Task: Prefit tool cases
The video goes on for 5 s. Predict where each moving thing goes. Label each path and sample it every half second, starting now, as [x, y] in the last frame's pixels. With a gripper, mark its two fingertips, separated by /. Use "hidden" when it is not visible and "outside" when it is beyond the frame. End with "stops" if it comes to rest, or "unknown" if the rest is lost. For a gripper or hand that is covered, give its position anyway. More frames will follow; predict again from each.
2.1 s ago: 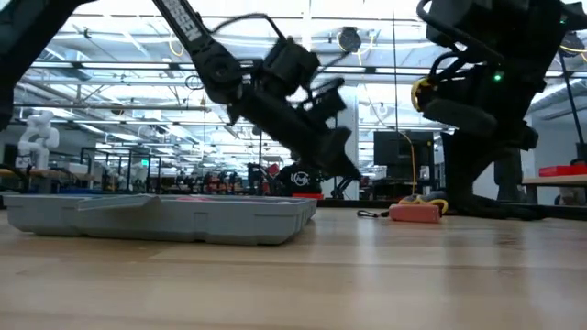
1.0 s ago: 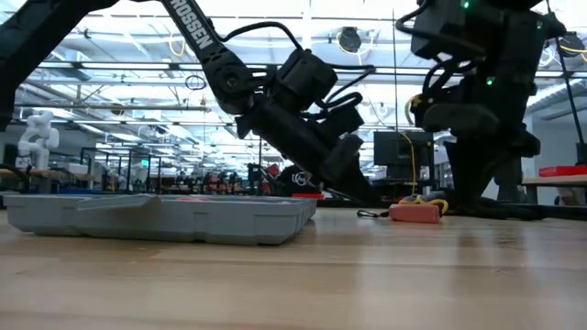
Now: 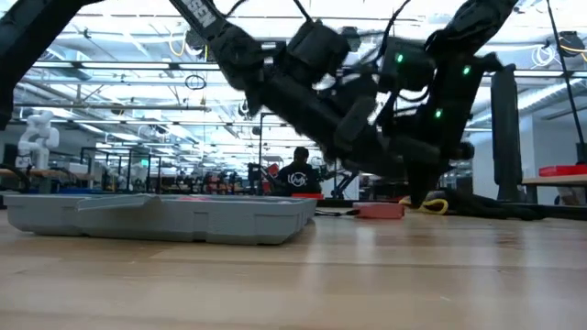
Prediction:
pink tape measure: [379, 211] [379, 211] [379, 211] [379, 211] [355, 210] [338, 209] [338, 209] [349, 210] [367, 211] [359, 171] [332, 120]
robot's left gripper: [396, 171]/[401, 169] [310, 72]/[311, 70] [267, 31]/[266, 27] [229, 52]/[227, 48] [196, 1]/outside [191, 3]/outside [185, 45]/[182, 39] [189, 51]/[187, 46] [189, 51]/[187, 46] [189, 51]/[187, 46] [190, 54]/[190, 50]
robot's right gripper: [414, 206]/[414, 206] [353, 160]/[354, 160] [328, 192]/[332, 192] [345, 237]/[347, 236] [339, 164]/[339, 164] [335, 145]/[335, 145] [327, 181]/[331, 182] [331, 231]/[336, 231] [342, 233]/[343, 233] [335, 167]/[335, 167] [315, 107]/[315, 107]

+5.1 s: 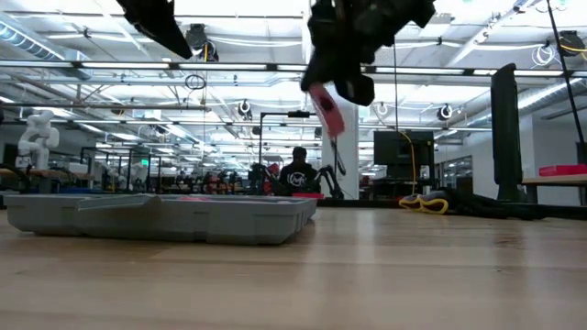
pink tape measure: [327, 110] [197, 89] [117, 118] [122, 162] [110, 169] [87, 182] [83, 184] [83, 184] [78, 184] [64, 183] [78, 187]
robot's left gripper: [188, 56]/[190, 55] [172, 33]/[169, 32] [111, 9]/[101, 1] [97, 14]/[85, 8] outside outside [79, 33]/[70, 25] outside [24, 181]/[10, 184] [76, 184]/[67, 189] [14, 154]/outside
robot's right gripper: [302, 88]/[302, 88] [186, 35]/[186, 35] [97, 75]/[97, 75] [135, 89]/[135, 89] [170, 107]/[170, 107] [118, 152]/[118, 152] [164, 131]/[164, 131] [155, 157]/[155, 157] [135, 173]/[135, 173] [112, 187]/[112, 187] [129, 179]/[129, 179]

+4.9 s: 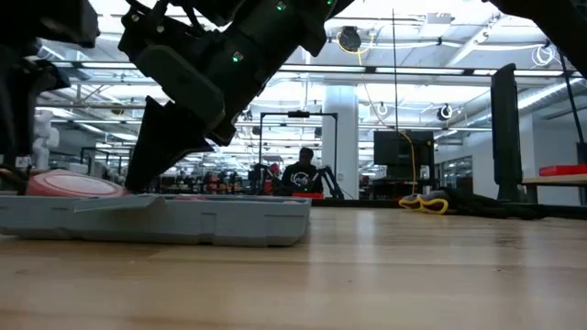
pink tape measure: [78, 187] [78, 187] [67, 182] [70, 183] [73, 185] [76, 186] [61, 188] [69, 189] [54, 191] [41, 192] [28, 193]
robot's left gripper: [21, 153]/[4, 150] [43, 175]/[25, 174] [73, 174]/[59, 172] [121, 167]/[112, 168] [37, 158]/[16, 152] [60, 175]/[41, 172] [83, 171]/[68, 170] [84, 154]/[70, 152] [78, 154]/[63, 151] [92, 145]/[78, 137] [75, 167]/[60, 159]
robot's right gripper: [129, 179]/[129, 179] [140, 190]/[140, 190] [116, 195]/[116, 195] [93, 154]/[93, 154] [138, 183]/[138, 183] [124, 199]/[124, 199] [96, 178]/[96, 178] [126, 163]/[126, 163] [101, 174]/[101, 174] [98, 147]/[98, 147] [88, 151]/[88, 151]

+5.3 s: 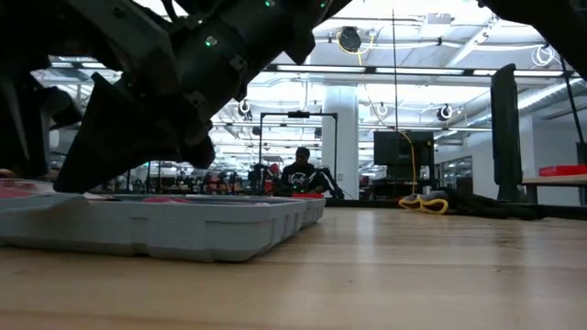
pink tape measure: [20, 193] [23, 194] [22, 194] [20, 193] [20, 193] [18, 193] [15, 195] [14, 195] [13, 195] [26, 194] [68, 193]
grey plastic tool case: [149, 225] [147, 225] [143, 225] [140, 225] [140, 225] [138, 225] [137, 225] [138, 226] [139, 226] [147, 228] [166, 219]
robot's left gripper: [61, 189]/[46, 182] [55, 200]/[41, 193] [68, 135]/[54, 123] [78, 71]/[68, 54] [65, 119]/[62, 117] [85, 104]/[84, 101] [87, 103]/[87, 100] [92, 100]/[92, 97] [92, 100]/[92, 97] [32, 113]/[25, 106] outside
robot's right gripper: [58, 179]/[58, 179] [70, 166]/[70, 166] [44, 82]/[44, 82] [32, 51]/[32, 51] [17, 41]/[17, 41] outside [8, 130]/[8, 130] [4, 179]/[4, 179] [5, 169]/[5, 169] [50, 139]/[50, 139] [171, 198]/[171, 198]

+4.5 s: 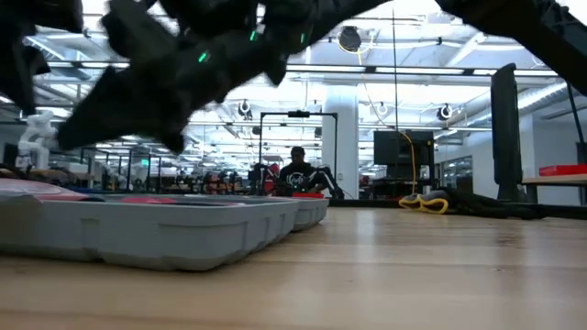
pink tape measure: [26, 194] [68, 193] [124, 192] [173, 192] [175, 192] [175, 192] [177, 192] [180, 192] [182, 192] [175, 192] [168, 192]
grey plastic tool case: [147, 228] [166, 219] [205, 212] [249, 210] [253, 211] [253, 211] [253, 211] [253, 211] [252, 211] stops
robot's left gripper: [32, 113]/[25, 106] outside [47, 147]/[38, 142] [98, 147]/[98, 147] [131, 156]/[134, 154] [144, 188]/[147, 186] [140, 197]/[144, 196] [150, 199]/[154, 199] [131, 189]/[134, 188] [104, 172]/[107, 167] [92, 197]/[95, 195]
robot's right gripper: [50, 139]/[50, 139] [171, 198]/[171, 198] [238, 212]/[238, 212] [262, 204]/[262, 204] [216, 158]/[216, 159] [209, 173]/[208, 177] [188, 181]/[187, 186] [174, 169]/[174, 175] [193, 163]/[194, 170] [194, 180]/[195, 185] [179, 180]/[180, 183]

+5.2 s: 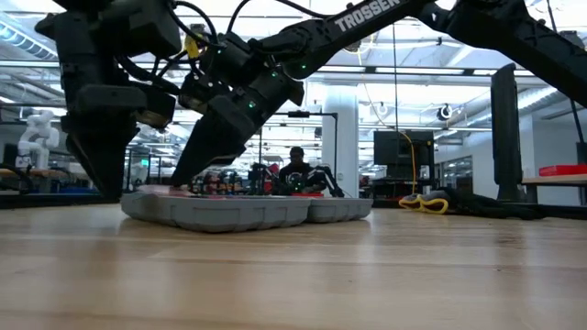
grey plastic tool case: [247, 212] [247, 212] [247, 212] [249, 213] [247, 213] [254, 213] [257, 214] stops
robot's left gripper: [111, 199]/[115, 197] [112, 195]/[116, 192] [105, 188]/[109, 187] [122, 186]/[127, 183] [109, 200]/[114, 197] [119, 199]/[124, 196] [121, 198]/[126, 196] [107, 194]/[111, 192] [150, 99]/[156, 91] [122, 111]/[127, 106] [111, 154]/[116, 150]
robot's right gripper: [170, 175]/[171, 179] [161, 163]/[163, 166] [157, 187]/[158, 191] [184, 170]/[185, 171] [188, 194]/[188, 194] [177, 195]/[177, 195] [161, 167]/[161, 167] [161, 191]/[161, 191] [159, 199]/[159, 199] [195, 193]/[195, 193] [193, 204]/[193, 204]

